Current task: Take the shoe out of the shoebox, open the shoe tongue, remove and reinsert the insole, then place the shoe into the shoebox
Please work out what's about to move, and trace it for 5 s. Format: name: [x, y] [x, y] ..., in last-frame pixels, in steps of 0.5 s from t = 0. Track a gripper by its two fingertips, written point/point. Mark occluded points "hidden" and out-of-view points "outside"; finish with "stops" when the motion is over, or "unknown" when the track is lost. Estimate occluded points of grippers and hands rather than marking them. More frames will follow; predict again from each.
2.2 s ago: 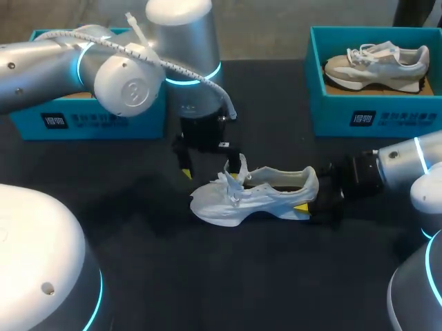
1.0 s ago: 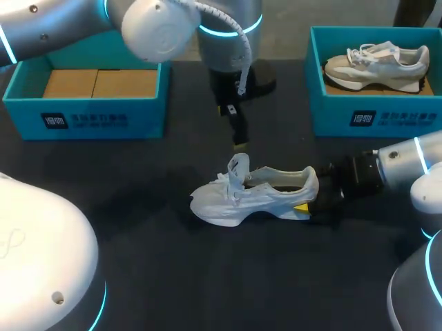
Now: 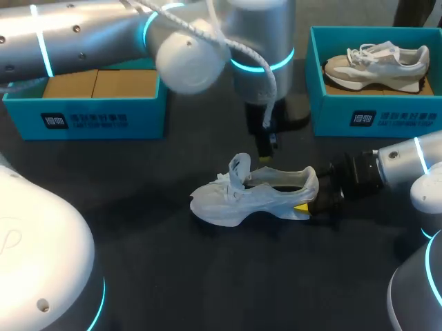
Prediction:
robot's left gripper: [265, 157]/[265, 157] [273, 171]/[273, 172] [274, 174]/[274, 174] [283, 186]/[283, 186] [280, 190]/[280, 190] [274, 201]/[274, 202] [272, 200]/[271, 209] [271, 199]/[271, 206] [270, 202]/[270, 203] [269, 201]/[269, 202] [265, 198]/[265, 199]

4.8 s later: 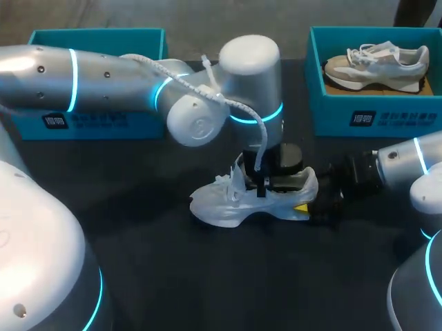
blue and black insole: [257, 199] [256, 196] [255, 194] [255, 192] [259, 189] [269, 186] [275, 185] stops
robot's left gripper: [265, 199]/[265, 200] [264, 195]/[264, 196] [257, 191]/[257, 192] [257, 189]/[256, 190] [266, 183]/[266, 184] [278, 179]/[278, 179] [282, 176]/[280, 186] [278, 174]/[276, 187] [276, 173]/[273, 185] [280, 180]/[280, 180] [275, 181]/[275, 181]

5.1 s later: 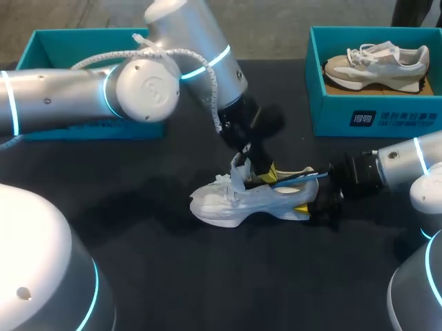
blue and black insole: [275, 185] [275, 185] [275, 185] [275, 185] [275, 185] [275, 185] [275, 184] [276, 182] [281, 173] [295, 162] [309, 142]
robot's left gripper: [273, 180]/[272, 180] [265, 172]/[265, 172] [267, 164]/[262, 183] [271, 169]/[270, 192] [279, 173]/[279, 193] [284, 173]/[285, 190] [285, 176]/[286, 189] [289, 181]/[289, 183] [294, 170]/[294, 172] [309, 156]/[309, 158] [323, 135]/[323, 137]

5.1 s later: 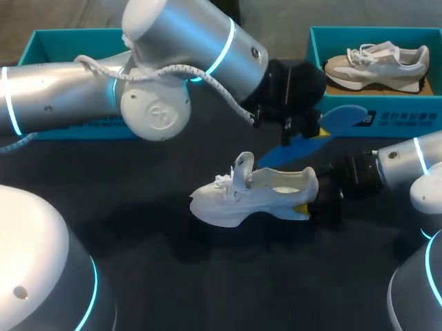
blue and black insole: [312, 137] [313, 134] [313, 132] [324, 130] [326, 127] [317, 123] [299, 115] [290, 104] [288, 109] [287, 114] [287, 114]
robot's left gripper: [326, 132]/[326, 134] [327, 126]/[327, 128] [327, 126]/[327, 128] [340, 124]/[340, 126] [341, 116]/[342, 117] [330, 104]/[330, 104] [309, 94]/[308, 95] [299, 71]/[299, 72] [297, 82]/[298, 82] [296, 89]/[296, 89] [296, 89]/[296, 89]

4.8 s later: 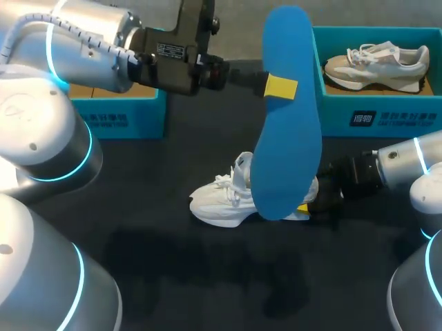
robot's right gripper: [295, 208]/[294, 185] [295, 208]/[294, 185] [297, 208]/[296, 179] [309, 203]/[310, 175] [314, 198]/[316, 169] [312, 196]/[315, 167] [313, 196]/[315, 165] [310, 195]/[312, 164] [311, 195]/[312, 164] [309, 191]/[310, 160] [291, 172]/[289, 142]

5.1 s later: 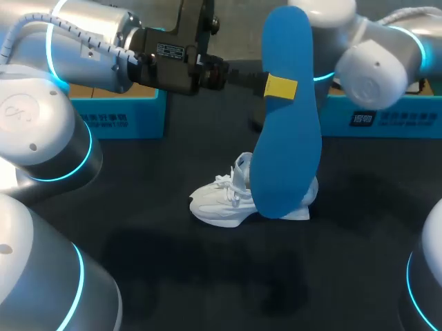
white sneaker: [254, 198] [254, 198] [254, 198] [253, 196] [248, 187] [247, 183] [249, 180] [252, 178] [254, 176] [249, 178] [248, 180]
robot's right gripper: [286, 172]/[283, 142] [269, 180]/[266, 153] [271, 186]/[270, 167] [272, 183]/[272, 182] [273, 181]/[273, 180] [270, 184]/[271, 184] [272, 185]/[272, 185] [272, 184]/[273, 183] [268, 189]/[269, 189] [262, 192]/[263, 192] [259, 193]/[261, 193]

